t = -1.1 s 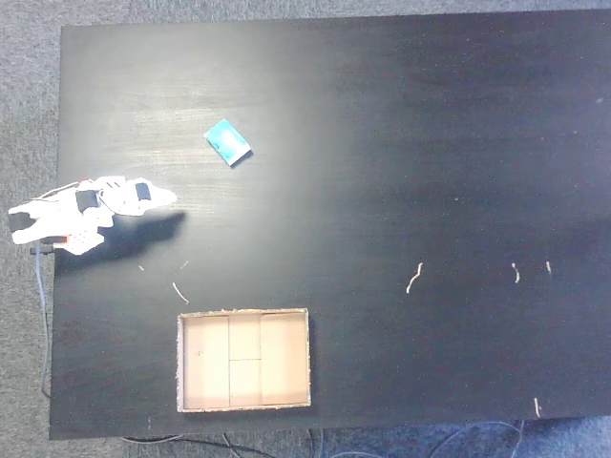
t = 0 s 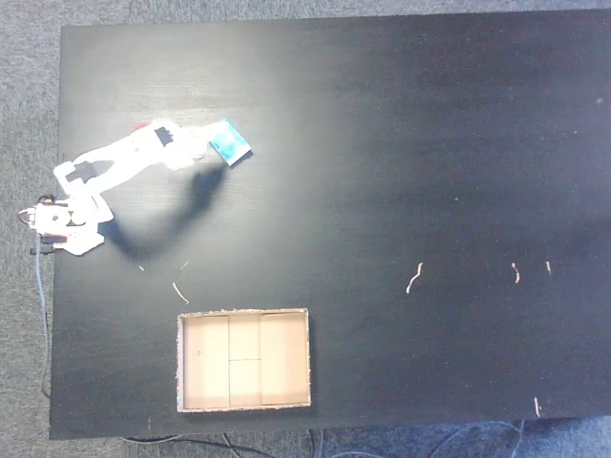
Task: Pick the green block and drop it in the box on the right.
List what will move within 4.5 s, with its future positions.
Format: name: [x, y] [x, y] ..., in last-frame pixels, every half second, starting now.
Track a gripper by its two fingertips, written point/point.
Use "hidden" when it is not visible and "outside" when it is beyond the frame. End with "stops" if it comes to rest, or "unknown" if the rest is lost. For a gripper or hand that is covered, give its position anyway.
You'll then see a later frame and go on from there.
teal block: [227, 142] [227, 142] [217, 156] [187, 293] [226, 368] [257, 381] stops
white robot gripper: [225, 124]/[204, 154] [243, 127]/[216, 149] [228, 148]/[208, 164] [206, 294]/[183, 290] [226, 365]/[208, 355] [233, 318]/[226, 315] [212, 260]/[209, 260] [191, 223]/[188, 224] [179, 208]/[177, 209] [178, 206]/[176, 208]

